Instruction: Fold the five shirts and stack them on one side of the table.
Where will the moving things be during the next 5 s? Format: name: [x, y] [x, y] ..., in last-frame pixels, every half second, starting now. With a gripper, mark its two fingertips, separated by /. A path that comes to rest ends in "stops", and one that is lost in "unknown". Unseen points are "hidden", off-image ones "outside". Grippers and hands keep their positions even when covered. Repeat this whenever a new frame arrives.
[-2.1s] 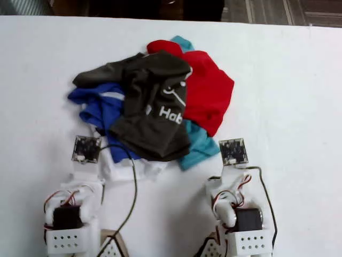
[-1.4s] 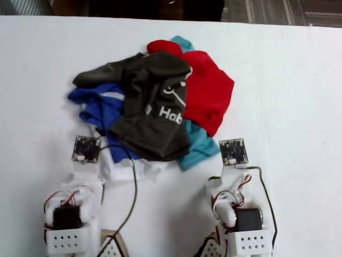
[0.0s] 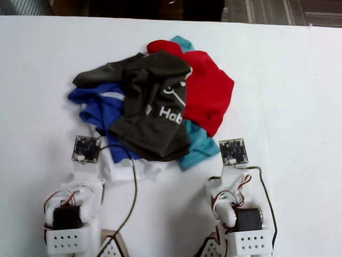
dark gray printed shirt: [145, 105] [145, 105] [145, 105] [145, 105] [145, 105] [145, 105] [145, 105] [145, 105] [145, 105] [143, 103] [135, 99]
left gripper: [85, 181]/[91, 181] [96, 182]/[101, 183] [116, 189]/[121, 192] [133, 200]/[136, 204] [113, 181]/[118, 184] [60, 142]/[67, 142] [18, 112]/[38, 109] [32, 97]/[68, 94] [95, 100]/[127, 104] [125, 100]/[146, 105] [129, 97]/[134, 99]

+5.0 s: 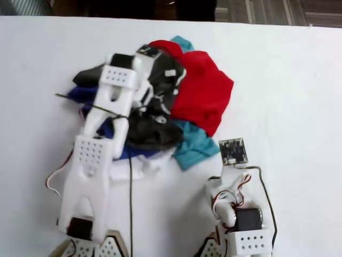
dark gray printed shirt: [140, 101] [54, 109] [13, 125] [17, 125] [20, 126] stops
royal blue shirt: [111, 117] hidden hidden hidden [4, 163] [4, 163] [4, 163] hidden hidden hidden hidden
white shirt: [125, 145] [51, 159] [12, 179] [13, 181] stops
red shirt: [184, 86] [184, 86] [184, 86] [184, 86] [184, 86] [180, 83] [142, 72] [93, 87] [43, 104] [20, 112] [20, 112]
left gripper: [134, 99]/[139, 100] outside outside outside [138, 89]/[177, 100] [150, 95]/[158, 97] [98, 70]/[103, 71] outside outside outside outside

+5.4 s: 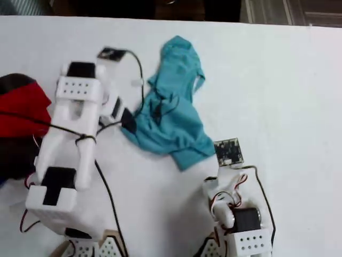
teal printed shirt: [173, 111] [173, 111] [173, 111] [173, 111] [173, 111] [177, 112] [187, 115] [198, 134] [204, 149] stops
left gripper: [96, 123]/[135, 133] [95, 133]/[133, 150] [97, 130]/[135, 143] [85, 134]/[123, 141] [73, 138]/[112, 139] [71, 137]/[110, 137] [75, 136]/[113, 137] [82, 133]/[118, 136] [105, 114]/[139, 120] [134, 97]/[165, 103] [156, 97]/[166, 100]
right gripper: [225, 180]/[231, 179] [215, 170]/[221, 167] [225, 138]/[239, 132] [198, 118]/[216, 111] [172, 98]/[193, 90] [177, 116]/[194, 108] [203, 121]/[212, 117] [224, 153]/[230, 151] [245, 168]/[260, 168] [255, 176]/[274, 174] [256, 180]/[276, 177]

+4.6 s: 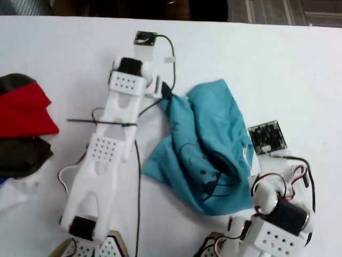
teal printed shirt: [203, 151] [203, 151] [197, 150] [191, 150] [185, 149] stops
left gripper: [140, 94]/[170, 100] [160, 98]/[165, 100] [135, 113]/[140, 114] [110, 128]/[115, 129] [85, 142]/[90, 144] [81, 140]/[108, 155] [84, 144]/[108, 155] [88, 143]/[103, 151] [85, 129]/[108, 142] [86, 130]/[110, 143] [93, 135]/[101, 140]
right gripper: [256, 179]/[276, 176] [256, 180]/[276, 177] [254, 165]/[274, 162] [252, 149]/[272, 147] [250, 134]/[270, 132] [240, 137]/[260, 135] stops

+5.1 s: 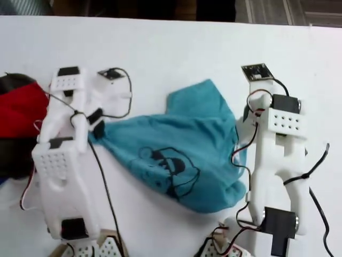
teal printed shirt: [183, 147] [179, 149] [176, 151] [176, 151] [176, 150] [175, 145] [170, 145] [169, 147] stops
left gripper: [94, 137]/[99, 139] [90, 150]/[95, 152] [88, 160]/[93, 162] [89, 158]/[94, 161] [89, 158]/[94, 161] [89, 158]/[94, 161] [86, 135]/[91, 137] [88, 143]/[93, 145] [88, 147]/[94, 149] stops
right gripper: [240, 137]/[260, 135] [227, 111]/[247, 109] [212, 92]/[232, 88] [196, 94]/[213, 88] [201, 88]/[206, 85] [208, 70]/[214, 67] [209, 73]/[226, 67] [184, 90]/[202, 83] [182, 98]/[192, 93] [182, 102]/[192, 96] [182, 108]/[189, 103]

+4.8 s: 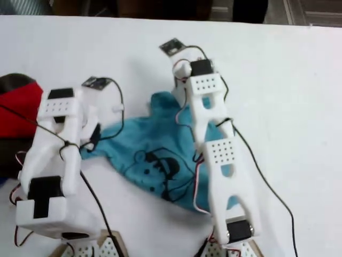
teal printed shirt: [170, 149] [171, 148] [173, 146] [174, 157] [175, 162] [175, 163] [175, 163] [175, 162] [175, 161] [175, 160] [174, 153]
left gripper: [88, 147]/[94, 149] [88, 147]/[94, 149] [88, 147]/[94, 149] [90, 152]/[96, 155] [92, 158]/[97, 161] [92, 160]/[98, 162] [92, 160]/[98, 162] [92, 158]/[98, 161] [92, 156]/[98, 159] [92, 155]/[98, 157] [92, 128]/[97, 130]
right gripper: [182, 104]/[193, 98] [186, 103]/[191, 100] [197, 88]/[202, 84] [199, 109]/[205, 106] [198, 142]/[211, 136] [203, 146]/[218, 140] [209, 147]/[218, 143] [212, 147]/[218, 144] [215, 144]/[221, 141] [218, 141]/[224, 138] [225, 127]/[231, 124]

